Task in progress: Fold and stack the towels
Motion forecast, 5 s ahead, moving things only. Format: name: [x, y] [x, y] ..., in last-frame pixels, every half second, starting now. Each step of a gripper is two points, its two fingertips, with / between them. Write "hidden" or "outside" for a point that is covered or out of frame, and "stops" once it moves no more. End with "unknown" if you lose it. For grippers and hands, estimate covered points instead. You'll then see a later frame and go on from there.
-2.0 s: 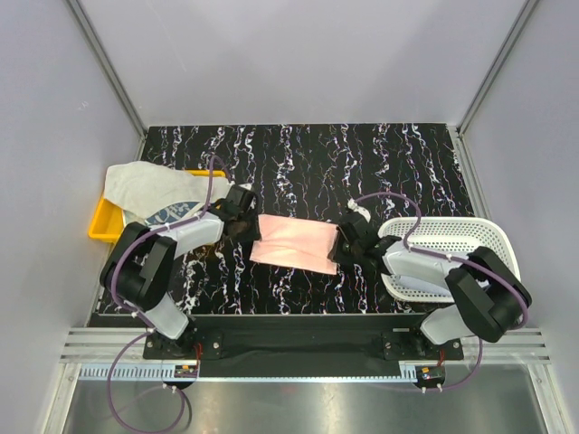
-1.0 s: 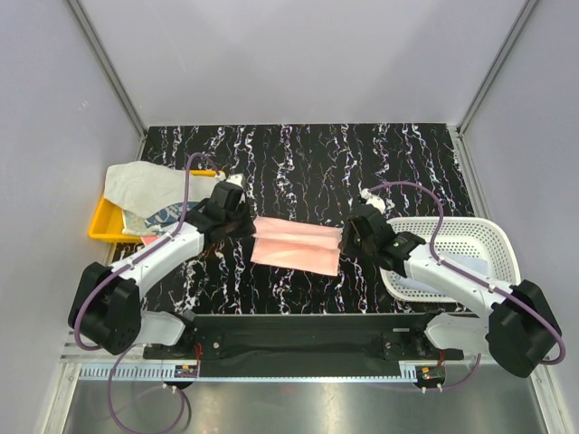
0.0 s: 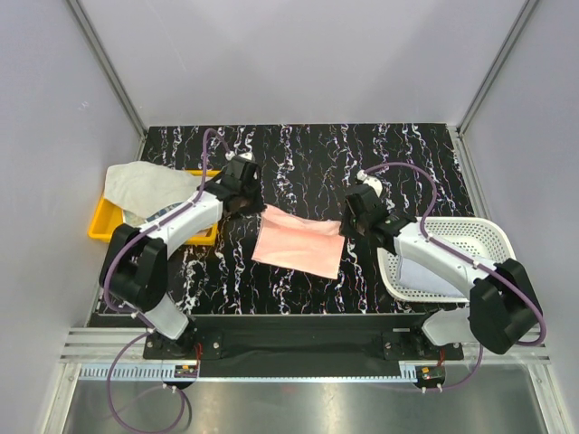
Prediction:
pink towel: [299, 242] [299, 246] [299, 249] [299, 251] [299, 252] [297, 254] [293, 257] [289, 259] stops
robot's left gripper: [264, 208]/[264, 208] [272, 221]/[272, 221] [265, 217]/[265, 217] [255, 252]/[255, 252] [252, 255]/[257, 254] [263, 231]/[270, 231] [267, 251]/[271, 250] [255, 264]/[259, 262] [262, 247]/[277, 245] [314, 250]/[336, 251] [306, 261]/[328, 261]
robot's right gripper: [341, 228]/[341, 228] [343, 233]/[343, 233] [344, 243]/[344, 243] [341, 266]/[341, 266] [339, 275]/[344, 276] [333, 256]/[341, 258] [335, 272]/[341, 274] [333, 270]/[340, 272] [334, 262]/[349, 264] [380, 219]/[396, 225] [409, 220]/[426, 226]

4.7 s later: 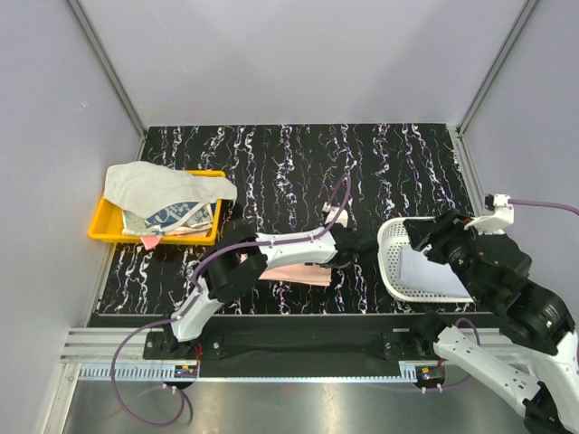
pink towel: [288, 260] [288, 260] [288, 260] [339, 251] [387, 247] [404, 259] [420, 266] [428, 267] [433, 268] stops
robot's left gripper: [310, 258]/[334, 259] [308, 263]/[325, 262] [318, 261]/[318, 261] [368, 249]/[368, 249] [419, 241]/[419, 241] [445, 258]/[445, 258] [461, 259]/[461, 259] [456, 261]/[468, 258] [442, 257]/[456, 255] [339, 210]/[357, 208] [194, 224]/[212, 212]
robot's right gripper: [403, 218]/[420, 225] [408, 222]/[426, 227] [407, 225]/[425, 230] [413, 224]/[431, 229] [422, 228]/[439, 233] [429, 229]/[447, 232] [435, 231]/[453, 234] [431, 232]/[449, 236] [431, 232]/[448, 236] [396, 220]/[416, 223] [339, 226]/[357, 227]

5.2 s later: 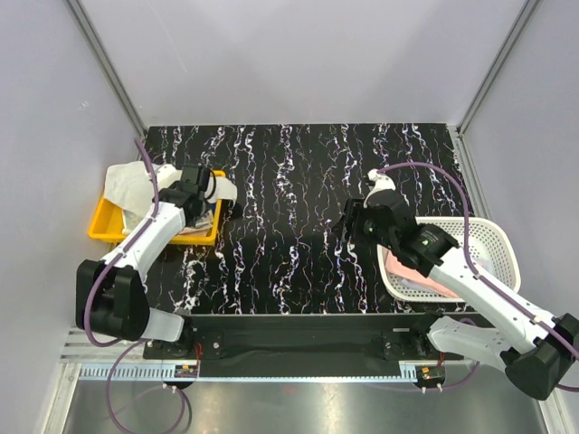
light grey towel: [161, 188] [161, 188] [162, 186] [162, 185] [170, 178] [192, 172] [281, 174] [304, 238] [302, 262] [298, 237] [294, 204]
robot's left gripper: [179, 223]/[196, 211] [170, 208]/[184, 195] [172, 202]/[183, 192] [173, 197]/[181, 190] [174, 182]/[174, 182] [197, 125]/[197, 125] [264, 126]/[264, 126] [277, 280]/[277, 280] [278, 298]/[278, 298] [272, 289]/[272, 289] [259, 267]/[259, 267]
robot's right gripper: [332, 228]/[350, 229] [329, 234]/[346, 234] [330, 236]/[347, 235] [332, 238]/[349, 237] [334, 237]/[351, 236] [338, 229]/[356, 229] [350, 210]/[369, 212] [350, 217]/[367, 219] [315, 216]/[332, 216] [280, 225]/[297, 221] [285, 211]/[285, 211]

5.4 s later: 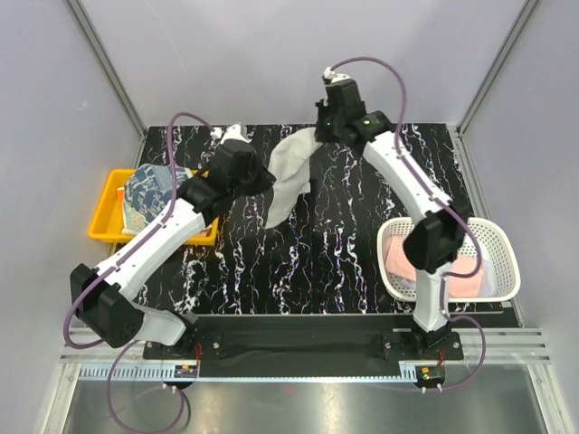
light grey towel: [290, 174] [297, 224] [303, 240] [304, 241] [304, 241] [304, 241] [305, 239] [311, 221] [320, 197] [313, 192] [292, 207]
robot's left gripper: [273, 179]/[273, 179] [256, 261]/[257, 260] [253, 230]/[273, 226] [279, 194]/[298, 198] [280, 197]/[298, 201] [284, 196]/[299, 199] [293, 197]/[293, 197] [282, 185]/[282, 185] [276, 174]/[276, 174] [254, 146]/[254, 146] [253, 113]/[253, 113]
robot's right gripper: [315, 134]/[315, 134] [325, 261]/[325, 261] [331, 256]/[343, 256] [344, 225]/[360, 229] [346, 222]/[359, 226] [349, 218]/[360, 222] [350, 216]/[350, 216] [351, 194]/[351, 194] [366, 145]/[366, 145] [379, 125]/[379, 125] [327, 128]/[327, 128]

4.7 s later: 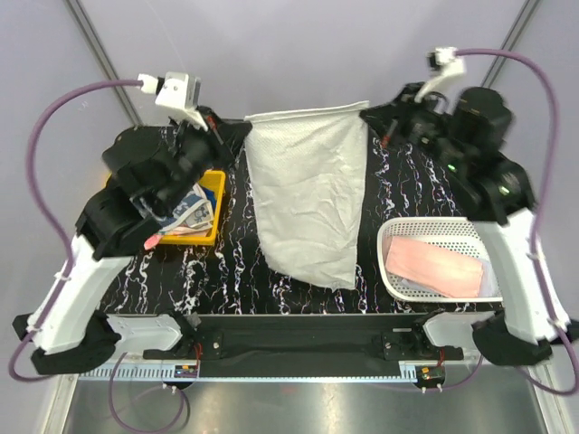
light grey towel: [308, 193] [282, 215] [284, 212] [286, 223] [284, 234] [283, 239] stops
robot's left gripper: [249, 122]/[249, 122] [259, 135]/[259, 135] [257, 145]/[257, 145] [254, 168]/[254, 168] [247, 199]/[247, 199] [245, 216]/[245, 216] [244, 220]/[244, 220] [243, 233]/[243, 233] [244, 241]/[245, 241] [239, 239]/[241, 239] [231, 246]/[239, 245]
robot's right gripper: [361, 111]/[361, 111] [321, 147]/[321, 147] [323, 151]/[323, 151] [325, 174]/[325, 174] [320, 208]/[320, 208] [319, 227]/[319, 227] [320, 235]/[320, 235] [317, 245]/[317, 245] [317, 254]/[318, 254] [313, 253]/[314, 253] [312, 262]/[319, 262]

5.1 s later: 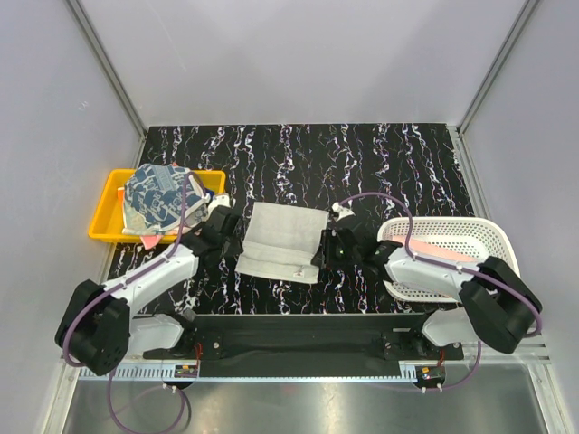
light grey towel: [282, 242] [282, 242] [282, 242] [282, 242] [283, 243] [285, 244] [287, 246] [297, 260] stops
robot's left gripper: [230, 245]/[239, 244] [243, 225]/[253, 225] [244, 235]/[253, 235] [238, 240]/[247, 239] [232, 247]/[241, 246] [234, 252]/[245, 251] [241, 251]/[250, 250] [251, 273]/[260, 273] [253, 243]/[265, 242] [258, 228]/[264, 228] [255, 225]/[264, 225]
robot's right gripper: [312, 262]/[320, 261] [314, 251]/[322, 251] [310, 257]/[316, 258] [308, 267]/[316, 267] [301, 276]/[312, 275] [300, 272]/[313, 272] [301, 271]/[313, 271] [323, 283]/[338, 282] [329, 238]/[342, 239] [321, 231]/[331, 231] [327, 229]/[338, 230]

